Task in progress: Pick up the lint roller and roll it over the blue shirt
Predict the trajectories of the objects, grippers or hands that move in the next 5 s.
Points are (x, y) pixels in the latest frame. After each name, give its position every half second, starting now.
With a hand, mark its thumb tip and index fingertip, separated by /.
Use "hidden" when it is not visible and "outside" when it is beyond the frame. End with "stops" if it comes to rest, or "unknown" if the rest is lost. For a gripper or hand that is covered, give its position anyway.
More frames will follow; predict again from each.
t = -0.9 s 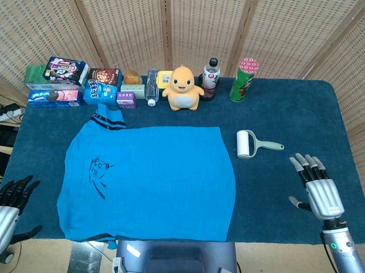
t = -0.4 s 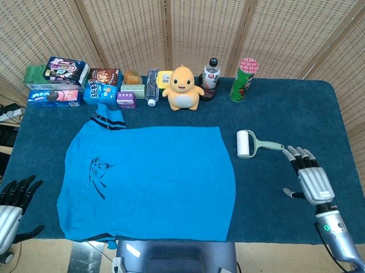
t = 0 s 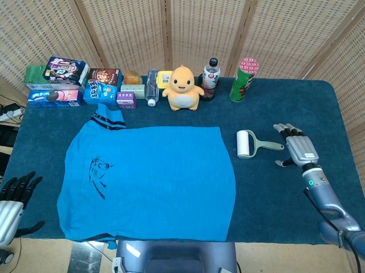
pale green lint roller: (257, 145) (257, 145) (256, 141) (248, 141) (217, 148) (198, 155) (186, 163) (190, 166) (208, 162) (221, 159) (208, 167)
left robot hand: (44, 222)/(42, 177) (44, 216)/(41, 172) (45, 214)/(42, 170) (45, 215)/(42, 171) (46, 217)/(42, 173) (46, 219)/(44, 174) stops
right robot hand: (276, 162)/(274, 126) (263, 155)/(261, 127) (264, 153)/(261, 134) (256, 150)/(251, 135) (228, 153)/(220, 138) (204, 157)/(197, 145) (189, 164)/(183, 154) (193, 167)/(188, 157) (213, 162)/(208, 151) (225, 157)/(220, 145) (212, 164)/(206, 151)

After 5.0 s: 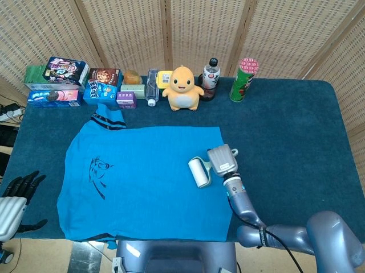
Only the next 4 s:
pale green lint roller: (210, 167) (184, 177) (172, 186) (181, 184) (200, 172) (218, 161) (237, 148) (254, 143) (262, 147)
right robot hand: (214, 164)/(208, 151) (189, 173)/(182, 161) (176, 183)/(169, 170) (185, 181)/(178, 168) (204, 168)/(198, 156) (222, 157)/(217, 145) (243, 145)/(239, 131) (261, 140)/(258, 126) (268, 143)/(266, 129)

